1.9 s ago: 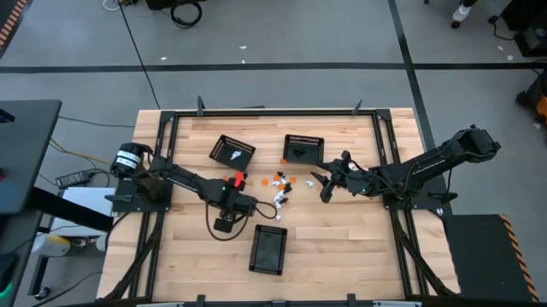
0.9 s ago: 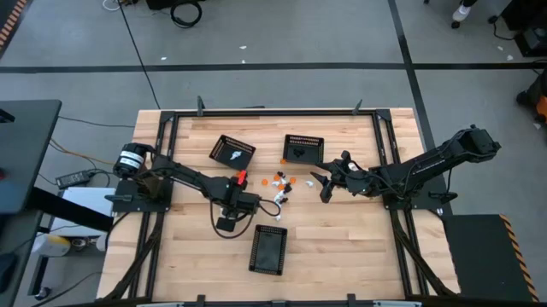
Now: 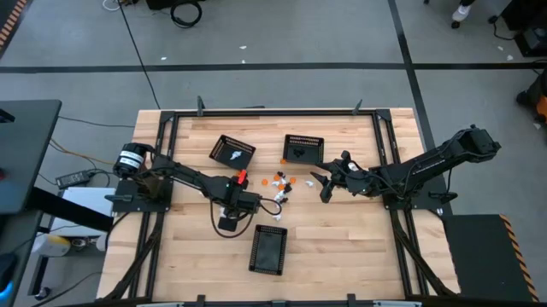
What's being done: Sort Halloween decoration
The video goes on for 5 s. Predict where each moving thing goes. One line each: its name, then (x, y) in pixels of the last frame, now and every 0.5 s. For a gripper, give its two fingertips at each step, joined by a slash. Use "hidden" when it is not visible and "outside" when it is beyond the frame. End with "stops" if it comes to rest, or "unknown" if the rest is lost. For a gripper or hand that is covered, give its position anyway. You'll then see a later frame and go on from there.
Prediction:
robot's left gripper: (239, 204)/(238, 209) (236, 202)/(235, 206) (237, 198)/(236, 202) (238, 199)/(238, 201) (242, 199)/(241, 204) (248, 200)/(246, 211) (245, 203)/(245, 209) (245, 204)/(244, 207) (241, 196)/(240, 199) (241, 173)/(241, 176) (238, 152)/(239, 155)

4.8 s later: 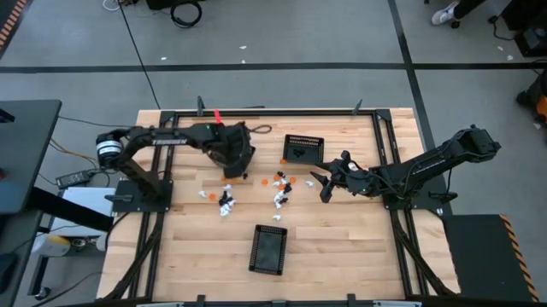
robot's left gripper: (238, 156)/(239, 159) (233, 149)/(234, 152) (231, 149)/(233, 155) (241, 141)/(244, 150) (254, 139)/(256, 149) (255, 138)/(257, 144) (257, 136)/(262, 139) (253, 135)/(257, 141) (250, 135)/(252, 141) (248, 127)/(252, 132) (247, 123)/(252, 128)
robot's right gripper: (310, 172)/(315, 164) (310, 172)/(315, 164) (310, 172)/(315, 164) (310, 173)/(314, 165) (301, 155)/(306, 147) (281, 156)/(283, 149) (297, 177)/(297, 169) (315, 180)/(318, 173) (322, 185)/(326, 178) (331, 192)/(331, 182) (328, 192)/(327, 185)

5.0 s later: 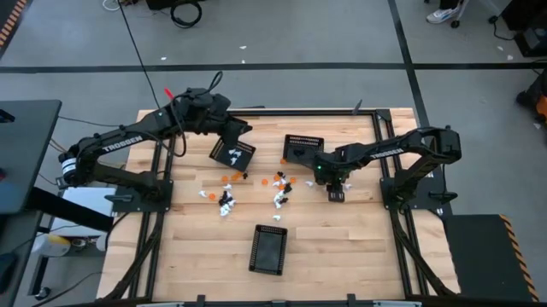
robot's left gripper: (247, 123)/(252, 128) (246, 121)/(251, 125) (245, 118)/(249, 122) (237, 125)/(242, 130) (220, 137)/(224, 144) stops
robot's right gripper: (327, 192)/(327, 185) (326, 192)/(326, 188) (321, 192)/(320, 188) (297, 183)/(297, 178) (253, 166)/(254, 162) (235, 160)/(236, 156) (239, 158)/(240, 155) (240, 162)/(242, 157) (235, 156)/(237, 149) (260, 150)/(262, 142) (296, 182)/(297, 174)

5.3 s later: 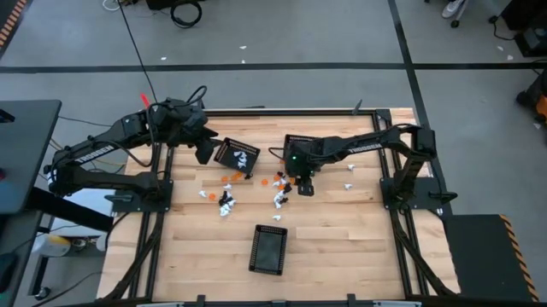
robot's left gripper: (218, 135)/(222, 142) (218, 135)/(222, 142) (228, 117)/(232, 125) (231, 106)/(234, 113) (226, 135)/(231, 142) (229, 172)/(231, 180) (217, 186)/(217, 194) stops
robot's right gripper: (294, 185)/(293, 177) (290, 183)/(290, 175) (293, 186)/(293, 179) (293, 184)/(293, 179) (288, 185)/(288, 180) (274, 210)/(273, 204) (268, 233)/(270, 227) (265, 250)/(267, 244) (267, 250)/(269, 244) (267, 250)/(270, 243) (270, 219)/(274, 210)

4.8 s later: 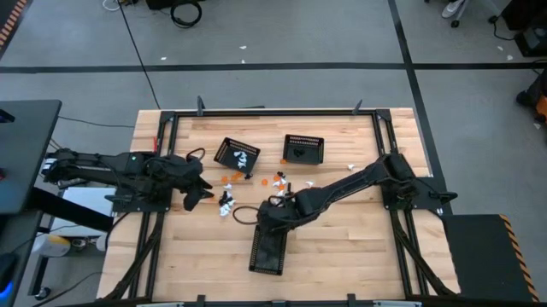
robot's left gripper: (212, 188)/(214, 196) (216, 181)/(221, 186) (214, 190)/(219, 195) (201, 187)/(204, 194) (220, 189)/(222, 198) (227, 183)/(231, 190) (228, 185)/(232, 192) (230, 188)/(231, 191) (233, 194)/(234, 196) (241, 174)/(242, 175) (239, 155)/(241, 156)
robot's right gripper: (266, 233)/(271, 225) (276, 206)/(280, 197) (295, 170)/(299, 162) (299, 161)/(303, 153) (299, 155)/(303, 147) (297, 152)/(301, 144) (297, 152)/(300, 144) (296, 150)/(299, 143) (298, 143)/(302, 135) (302, 135)/(306, 128) (301, 134)/(305, 127)

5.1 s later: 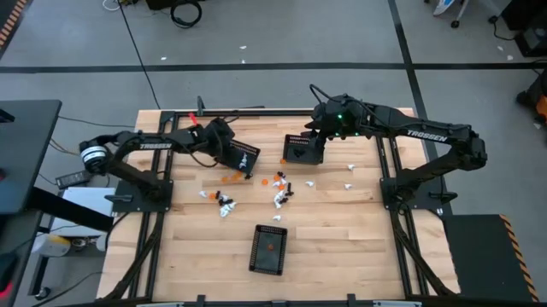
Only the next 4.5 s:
robot's left gripper: (238, 156)/(240, 157) (235, 157)/(237, 158) (234, 157)/(239, 160) (237, 154)/(241, 159) (220, 173)/(224, 179) (219, 178)/(224, 182) (220, 174)/(227, 180) (221, 172)/(229, 178) (221, 173)/(227, 179) (221, 176)/(227, 182)
robot's right gripper: (301, 134)/(305, 127) (301, 134)/(305, 127) (301, 135)/(305, 127) (295, 147)/(298, 140) (293, 150)/(297, 142) (290, 149)/(294, 141) stops

